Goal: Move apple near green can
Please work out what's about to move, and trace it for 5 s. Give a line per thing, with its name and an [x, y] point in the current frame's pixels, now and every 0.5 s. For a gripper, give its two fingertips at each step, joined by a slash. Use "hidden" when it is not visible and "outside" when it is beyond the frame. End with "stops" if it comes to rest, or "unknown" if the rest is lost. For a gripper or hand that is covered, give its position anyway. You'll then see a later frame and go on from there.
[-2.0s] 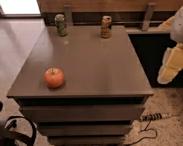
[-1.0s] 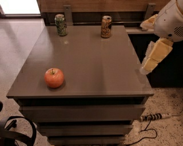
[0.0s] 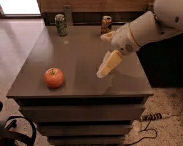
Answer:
red apple: [54, 78] [54, 78] [54, 78] [54, 78] [54, 78] [54, 78] [54, 78] [54, 78] [54, 78] [52, 75] [51, 75]
robot gripper: [99, 76]/[101, 37] [87, 80]/[91, 41] [80, 81]/[84, 42] [75, 83]/[81, 46] [71, 85]/[76, 49] [66, 87]/[71, 53] [61, 90]/[66, 55] [56, 90]/[59, 58] [50, 90]/[53, 60] [47, 84]/[49, 66] [46, 85]/[48, 66]

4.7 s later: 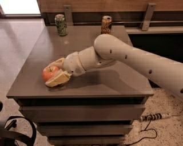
red apple: [52, 75] [51, 76] [51, 73] [52, 65] [57, 52] [64, 42] [71, 36] [76, 34] [75, 34] [77, 32] [78, 29]
robot gripper: [47, 84]/[49, 66] [46, 85]/[48, 67] [46, 82]/[48, 64] [47, 73]/[50, 57] [52, 58]/[56, 44] [57, 46]/[62, 35] [63, 39]/[69, 29] [68, 37]/[75, 28] [67, 36]/[74, 28] [69, 34]/[75, 26] [71, 32]/[76, 24]

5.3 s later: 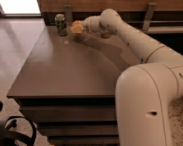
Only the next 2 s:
red apple: [78, 27] [78, 30] [77, 32] stops
robot gripper: [71, 29]/[77, 23] [71, 32]/[76, 25] [71, 34]/[76, 28] stops

